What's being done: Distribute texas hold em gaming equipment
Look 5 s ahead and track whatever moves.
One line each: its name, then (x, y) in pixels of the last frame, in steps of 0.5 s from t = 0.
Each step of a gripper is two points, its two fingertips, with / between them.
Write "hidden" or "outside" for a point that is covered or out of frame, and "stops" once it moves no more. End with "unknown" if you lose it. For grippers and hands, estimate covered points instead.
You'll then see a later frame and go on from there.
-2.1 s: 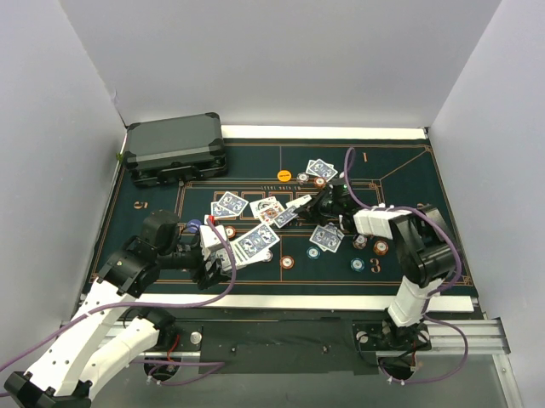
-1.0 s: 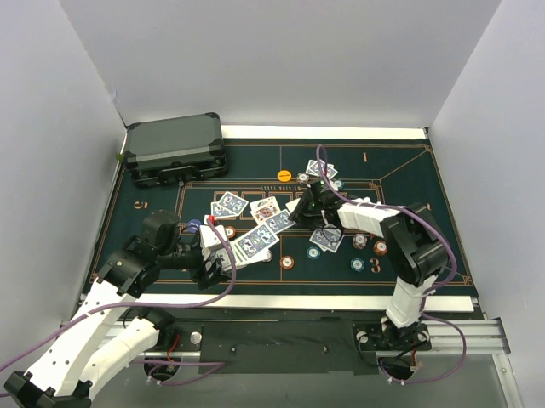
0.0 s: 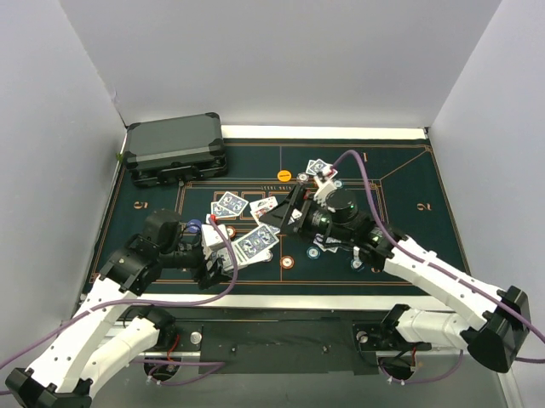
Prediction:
blue-backed playing card: (258, 241) (259, 242) (261, 242) (265, 242) (270, 243) (274, 243) (273, 244) (272, 243) (272, 243) (271, 240) (280, 222)
right gripper: (260, 219)/(281, 231) (251, 231)/(272, 240) (259, 235)/(274, 242) (266, 237)/(277, 244) (270, 237)/(279, 243) (273, 238)/(280, 243) (274, 247)/(278, 250) (279, 248)/(282, 251) (281, 249)/(284, 252) (281, 246)/(284, 249) (291, 228)/(293, 231)

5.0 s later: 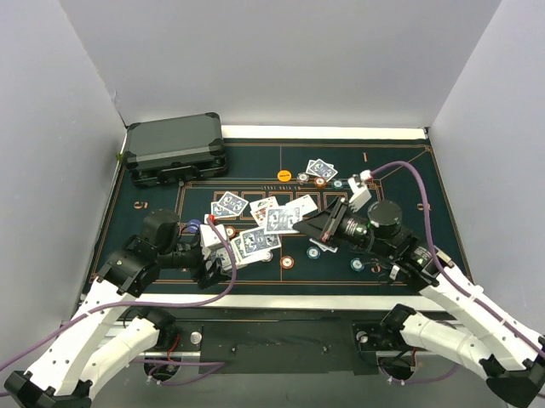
blue-backed playing card: (283, 219) (306, 191) (294, 206) (285, 212) (288, 220) (286, 219) (286, 219) (286, 219) (286, 219) hidden (286, 219)
card deck with box: (243, 250) (242, 249) (241, 248) (241, 248) (241, 248) (241, 248) (241, 248) (241, 248) (240, 252) (237, 257) (232, 261)
right gripper: (293, 225)/(295, 228) (312, 196)/(315, 198) (296, 209)/(298, 211) (290, 214)/(293, 217) (296, 221)/(300, 223) (293, 207)/(322, 213) (265, 212)/(287, 216) (257, 220)/(276, 222) (244, 232)/(262, 234) (235, 240)/(252, 241) (254, 228)/(273, 229)

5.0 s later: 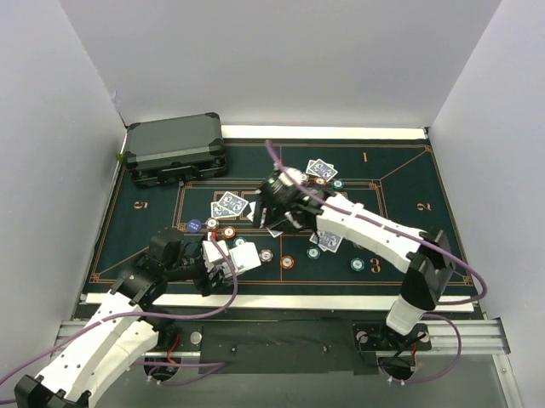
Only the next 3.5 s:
card deck with box: (232, 262) (226, 259) (228, 270) (226, 272) (227, 279) stops
left gripper: (227, 280)/(220, 256) (221, 277)/(213, 255) (223, 286)/(219, 263) (222, 288)/(219, 265) (219, 291)/(218, 268) (208, 280)/(215, 262) (197, 253)/(206, 234) (184, 244)/(190, 215)
right gripper: (256, 226)/(276, 228) (300, 213)/(319, 221) (312, 218)/(331, 227) (315, 220)/(335, 229) (318, 220)/(338, 229) (320, 222)/(341, 232) (331, 237)/(352, 245) (348, 245)/(368, 250)

